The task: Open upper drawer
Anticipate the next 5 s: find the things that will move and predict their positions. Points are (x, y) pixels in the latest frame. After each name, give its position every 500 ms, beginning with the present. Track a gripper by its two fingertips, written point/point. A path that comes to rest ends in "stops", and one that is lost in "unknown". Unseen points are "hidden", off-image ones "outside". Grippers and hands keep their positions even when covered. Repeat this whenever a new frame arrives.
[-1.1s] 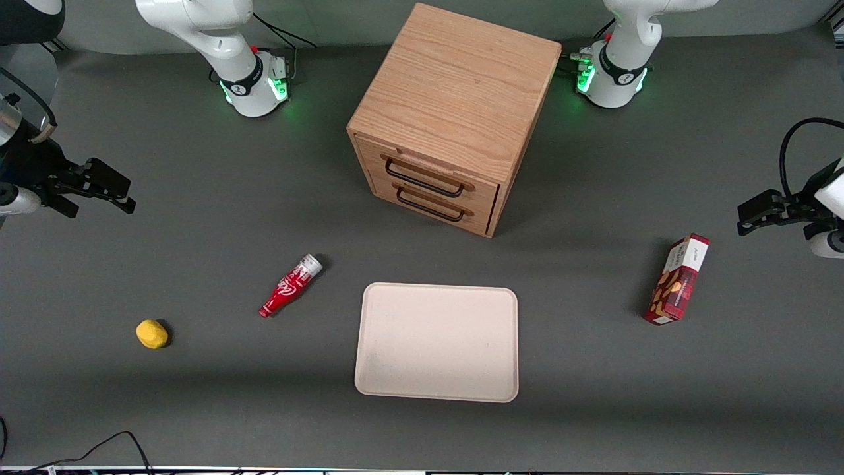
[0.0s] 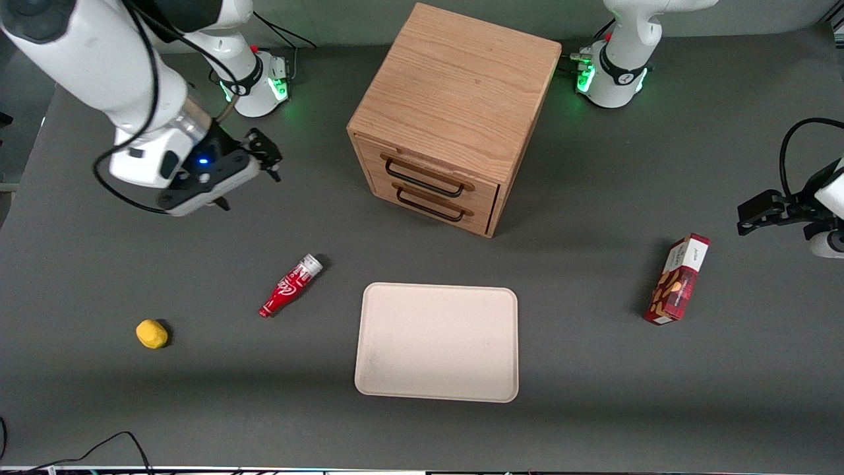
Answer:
wooden upper drawer with black handle: (446, 128) (446, 128) (446, 128) (446, 128) (446, 128) (446, 128) (445, 129) (438, 146) (424, 175) (419, 187) (412, 201)
gripper: (230, 205)/(276, 178) (309, 212)/(346, 179) (369, 210)/(405, 180) (387, 218)/(421, 188) (395, 213)/(426, 183) (400, 214)/(430, 184) (400, 217)/(429, 187) (382, 240)/(411, 209) (352, 269)/(382, 236) (341, 284)/(372, 251) (345, 296)/(375, 263)

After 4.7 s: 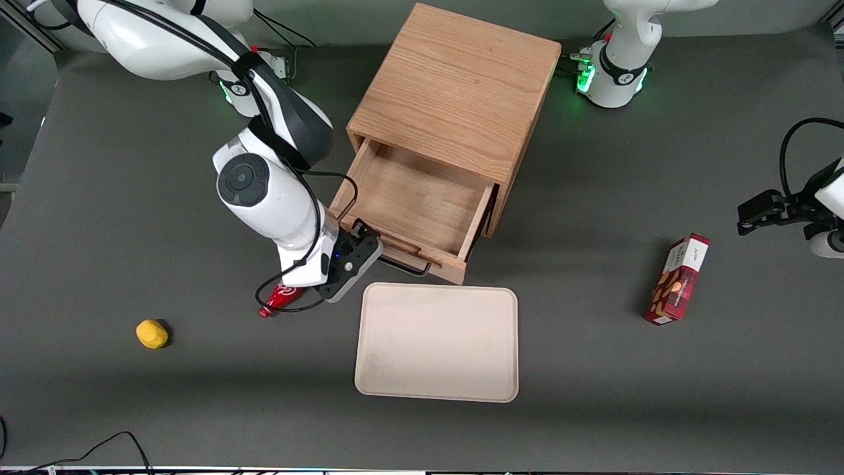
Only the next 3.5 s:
wooden upper drawer with black handle: (417, 191) (410, 207) (404, 222) stops
gripper: (345, 287)/(375, 254) (337, 307)/(368, 275) (328, 322)/(361, 290) (325, 323)/(358, 291) (302, 306)/(340, 273) (133, 270)/(190, 250) (57, 224)/(113, 224) (41, 214)/(94, 216)

